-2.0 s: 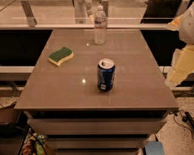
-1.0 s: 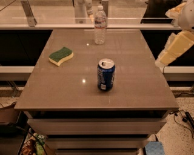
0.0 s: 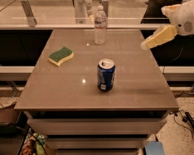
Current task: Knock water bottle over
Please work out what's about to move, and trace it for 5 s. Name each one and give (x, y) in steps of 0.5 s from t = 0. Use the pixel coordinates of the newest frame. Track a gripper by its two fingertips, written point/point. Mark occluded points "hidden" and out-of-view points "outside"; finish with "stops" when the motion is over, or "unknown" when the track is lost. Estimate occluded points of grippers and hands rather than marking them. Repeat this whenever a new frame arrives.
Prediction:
robot gripper with yellow fingers: (143, 47)/(145, 43) (135, 42)/(138, 38) (132, 40)/(135, 35) (127, 37)/(130, 33) (119, 33)/(122, 29) (115, 32)/(118, 28) (110, 31)/(113, 27) (105, 29)/(108, 26) (99, 28)/(102, 24) (95, 26)/(98, 23) (94, 26)/(96, 22)

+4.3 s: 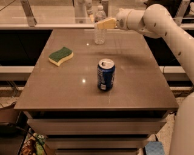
clear plastic water bottle: (100, 26) (100, 26) (100, 26) (100, 26) (100, 26) (100, 26) (100, 25) (99, 25) (101, 24) (104, 23) (109, 21)
robot gripper with yellow fingers: (96, 26)/(99, 23) (94, 26)/(97, 22) (92, 26)/(95, 22) (91, 26)/(94, 23) (91, 26)/(94, 23) (92, 25)/(94, 23) (93, 24)/(94, 23) (92, 24)/(94, 23) (94, 23)/(95, 22) (97, 22)/(99, 20) (101, 21)/(102, 19)

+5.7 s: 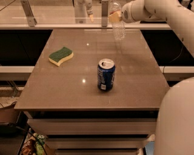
clear plastic water bottle: (117, 18) (119, 21) (120, 25) (119, 28) (119, 32) (117, 36) (117, 40) (115, 42) (114, 43) (112, 44) (111, 45)
robot gripper with yellow fingers: (109, 19)/(110, 18) (111, 22)/(112, 20) (111, 25)/(112, 23) (110, 29)/(111, 27) (110, 33)/(111, 31) (108, 38)/(109, 36) (108, 43)/(109, 40) (107, 46)/(108, 42) (106, 48)/(107, 44) (105, 49)/(106, 45) (104, 50)/(105, 46)

